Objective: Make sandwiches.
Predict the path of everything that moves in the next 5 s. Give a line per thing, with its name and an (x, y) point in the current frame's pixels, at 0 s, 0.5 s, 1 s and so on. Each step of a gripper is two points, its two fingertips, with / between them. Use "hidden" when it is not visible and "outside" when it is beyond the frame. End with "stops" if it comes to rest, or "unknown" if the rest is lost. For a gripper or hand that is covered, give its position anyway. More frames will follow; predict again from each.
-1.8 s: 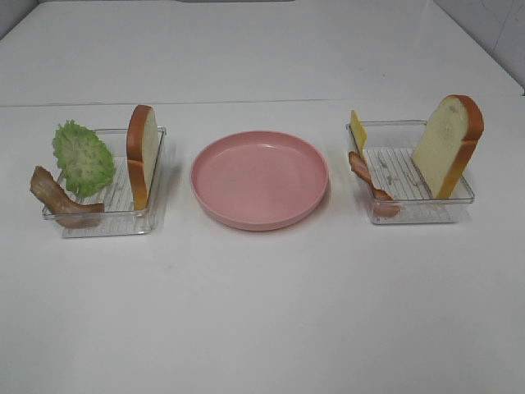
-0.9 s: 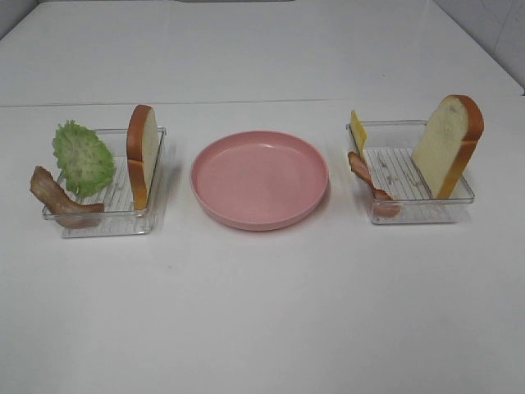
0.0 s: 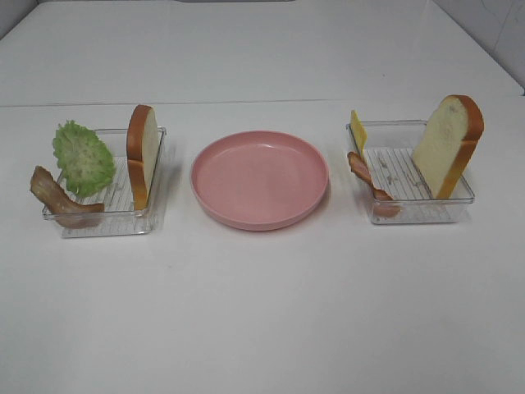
white bread slice: (143, 157) (143, 157) (143, 157) (143, 157) (143, 157) (143, 157) (142, 157) (140, 147) (162, 108) (241, 114) (276, 156)
left gripper: outside outside outside (4, 43)/(60, 41) (57, 94)/(128, 96) (95, 123)/(156, 125) (115, 134)/(159, 140) (122, 124)/(150, 133) (141, 84)/(167, 86) (220, 98)/(241, 93) (253, 144)/(272, 135)

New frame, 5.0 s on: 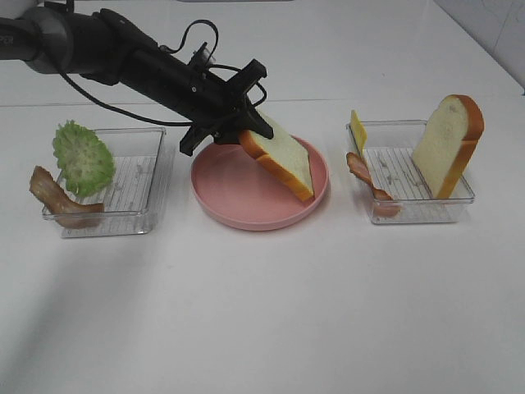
white bread slice: (276, 156) (271, 166) (259, 161) (252, 173) (249, 179) stops
green lettuce leaf: (83, 158) (83, 158) (83, 158) (83, 158) (83, 158) (83, 158) (83, 158) (83, 158) (83, 159) (100, 121) (170, 87)
left gripper: (253, 144)/(272, 135) (238, 155)/(279, 136) (225, 144)/(273, 125) (170, 115)/(228, 106) (87, 102)/(154, 98) (27, 100)/(95, 96) (24, 123)/(85, 121) (42, 143)/(86, 142) (61, 145)/(76, 146) (90, 107)/(96, 107) (158, 74)/(163, 71)

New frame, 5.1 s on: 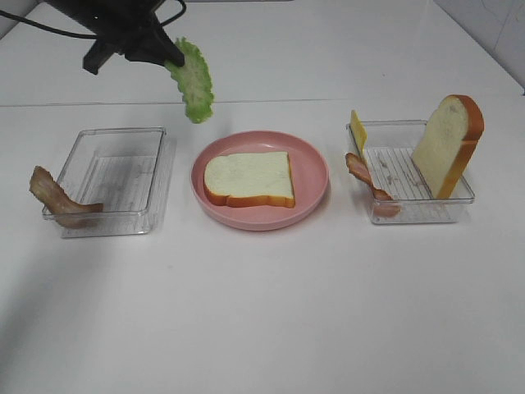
green lettuce leaf: (191, 80) (235, 115) (278, 151) (274, 164) (271, 167) stops
left gripper: (178, 67)/(184, 62) (224, 103)/(229, 99) (269, 140)/(275, 136) (244, 155)/(269, 146) (189, 122)/(223, 112) (122, 73)/(165, 62) (34, 19)/(82, 14) (0, 71)/(15, 69) (0, 111)/(2, 110) (4, 139)/(21, 137) (17, 190)/(66, 188)

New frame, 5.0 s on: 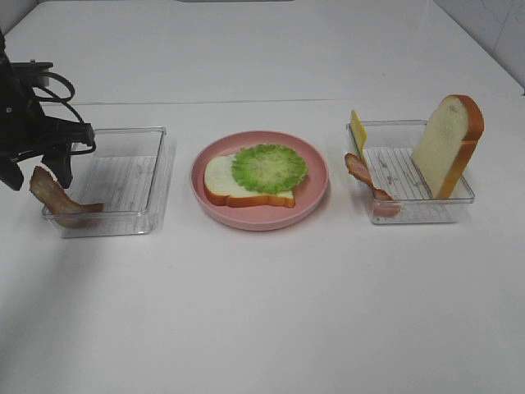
brown bacon strip: (62, 200) (62, 200) (65, 200) (129, 132) (175, 138) (220, 150) (257, 162) (249, 168) stops
left gripper: (17, 190)/(66, 188) (42, 188)/(53, 189) (47, 186)/(53, 187) (120, 115)/(126, 112) (162, 123)/(168, 120) (202, 137)/(208, 133) (232, 149)/(243, 144) (201, 152)/(247, 137) (159, 98)/(222, 86) (77, 39)/(148, 33) (0, 8)/(48, 4)

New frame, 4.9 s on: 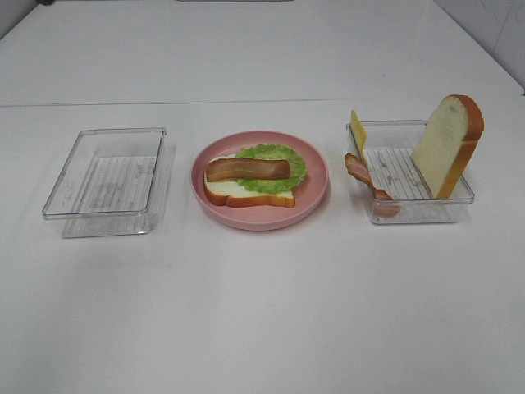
pinkish bacon strip: (372, 184) (372, 184) (372, 184) (372, 184) (372, 184) (372, 184) (372, 184) (372, 184) (372, 184) (371, 179) (371, 164)
right gripper: outside outside outside outside outside (475, 92)/(523, 100) (410, 93)/(465, 102) (350, 111)/(409, 116) (335, 149)/(387, 148) (332, 167)/(373, 165) (349, 149)/(374, 149)

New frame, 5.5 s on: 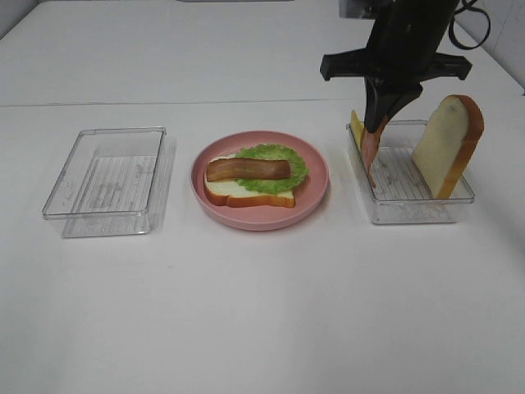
pinkish bacon strip: (371, 148) (282, 111) (223, 98) (209, 122) (229, 148) (247, 165) stops
right gripper: (368, 130)/(374, 132) (285, 91)/(290, 96) (228, 68)/(232, 74) (213, 96)/(217, 103) (238, 136)/(246, 143) (251, 151)/(288, 160) (283, 133)/(321, 139) (315, 115)/(354, 117) (341, 106)/(377, 106) (352, 124)/(373, 122) (358, 134)/(370, 131)

